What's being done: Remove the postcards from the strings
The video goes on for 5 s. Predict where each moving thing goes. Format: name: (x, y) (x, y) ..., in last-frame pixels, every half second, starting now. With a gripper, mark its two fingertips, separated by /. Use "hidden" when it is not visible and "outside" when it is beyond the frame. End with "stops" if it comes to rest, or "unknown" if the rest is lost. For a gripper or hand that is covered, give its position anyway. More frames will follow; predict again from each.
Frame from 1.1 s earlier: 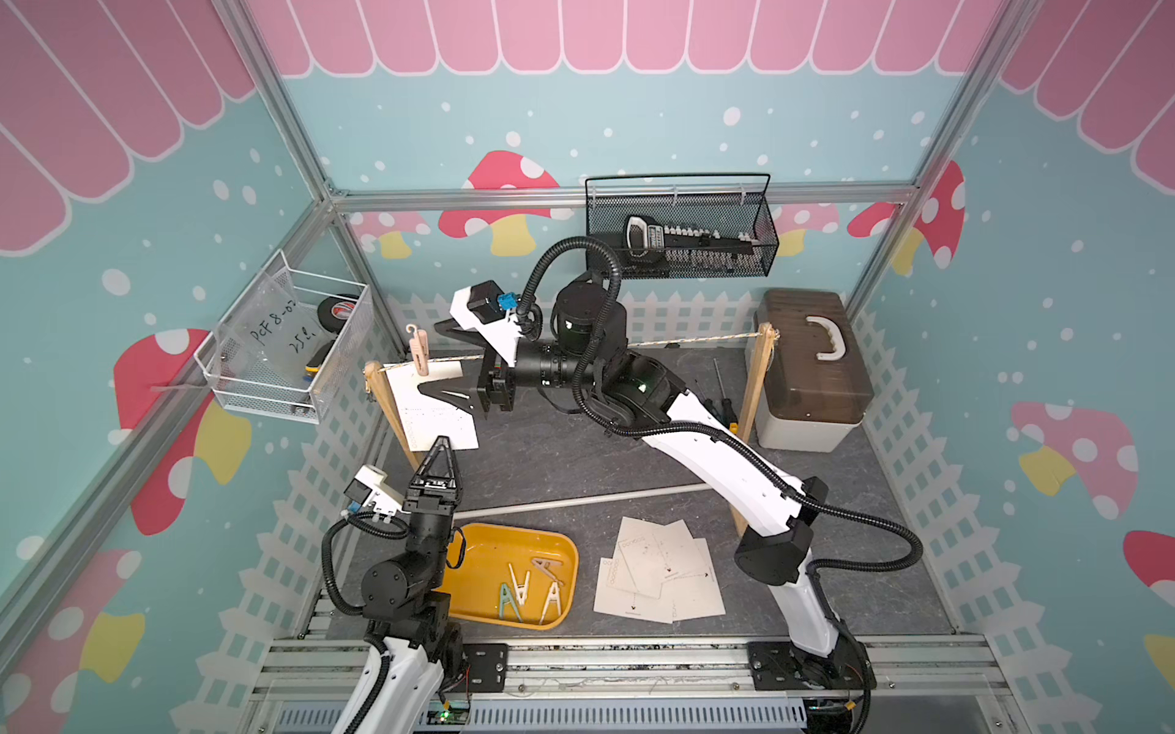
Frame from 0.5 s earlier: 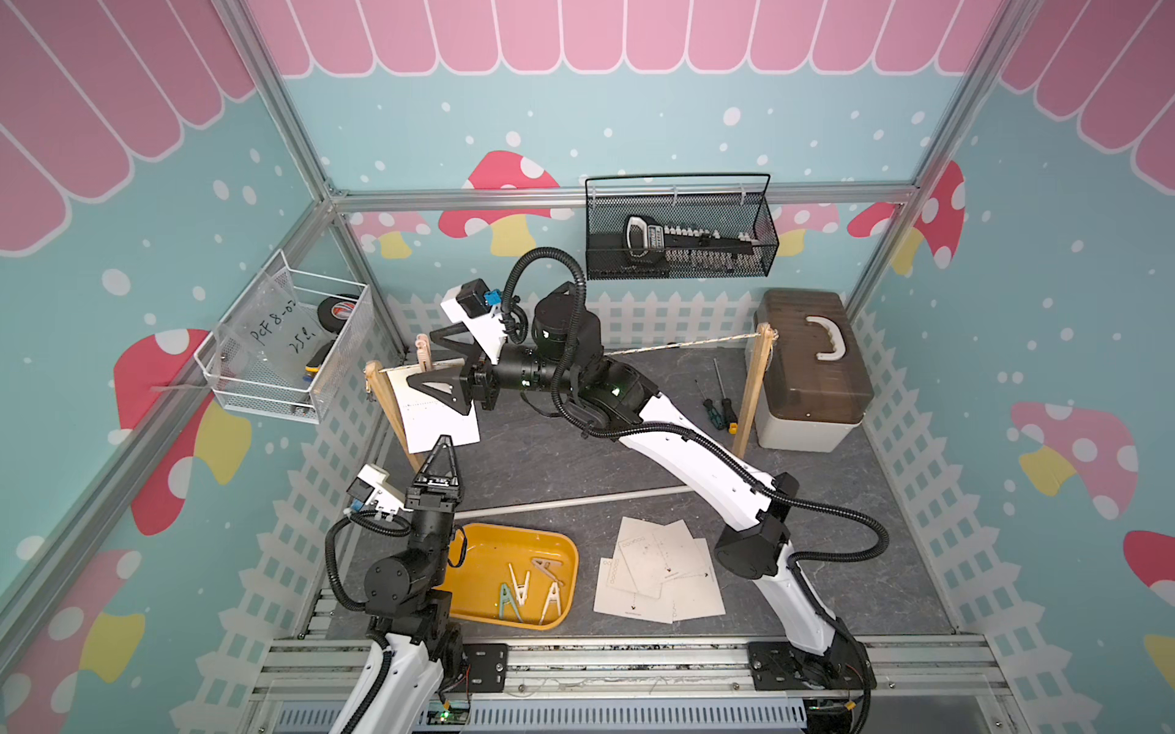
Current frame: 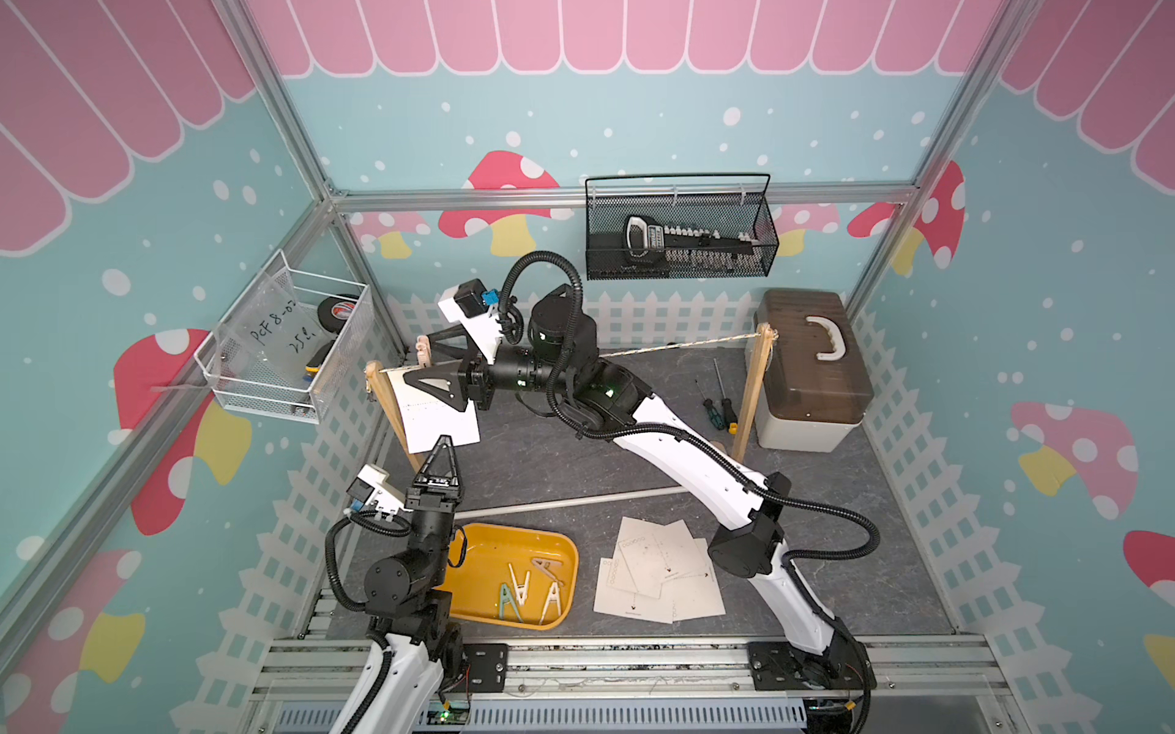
cream postcard: (435, 407) (433, 409) (431, 411) (430, 409) (446, 411) (478, 410) (518, 415) (523, 415) (527, 416) (567, 436) (648, 510)
pink clothespin: (424, 352) (419, 354) (413, 352) (411, 349) (424, 334) (468, 347) (560, 429) (530, 520) (499, 587) stops
robot's left gripper: (448, 436)/(448, 436) (448, 438)/(448, 438) (447, 439)/(447, 439) (446, 439)/(446, 439) (454, 448)/(454, 448) (477, 447)/(478, 447) (507, 447)/(508, 447) (509, 443)/(510, 443) (510, 443)/(511, 443) (545, 453)/(546, 453) (626, 527)/(627, 527)
robot's right gripper: (401, 374)/(417, 345) (396, 372)/(407, 349) (397, 364)/(403, 350) (398, 358)/(403, 347) (411, 336)/(416, 325) (458, 350)/(462, 339) (555, 439)/(559, 425) (518, 529)/(520, 517) (496, 564)/(501, 530) (568, 488)/(584, 460) (685, 415)/(718, 405)

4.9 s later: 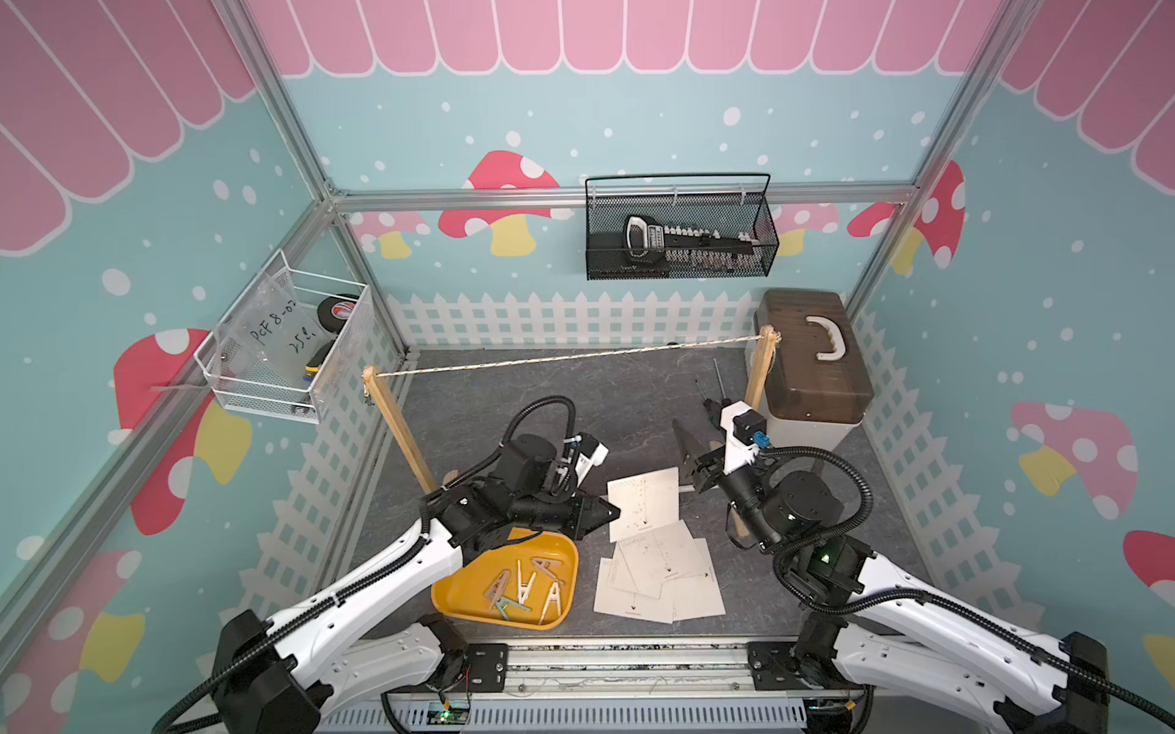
cream postcard: (644, 503) (668, 550) stops
wooden rack with string: (576, 437) (576, 437) (576, 437) (576, 437) (579, 437) (575, 436) (562, 433) (540, 433) stops
robot's left gripper: (618, 514)/(619, 515) (650, 552)/(651, 552) (637, 540)/(663, 547) (583, 468)/(623, 473) (513, 426)/(556, 420) (472, 420)/(515, 406) (441, 412)/(484, 397) (452, 416)/(493, 406) (452, 420)/(495, 413) (454, 435)/(497, 429) (450, 439)/(493, 433)
robot's right gripper: (676, 418)/(707, 406) (685, 419)/(717, 410) (683, 426)/(714, 421) (707, 444)/(734, 447) (747, 457)/(767, 471) (757, 426)/(778, 438) (735, 417)/(758, 425) (726, 415)/(750, 419) (769, 445)/(800, 452) (774, 445)/(804, 450) (767, 436)/(802, 441)

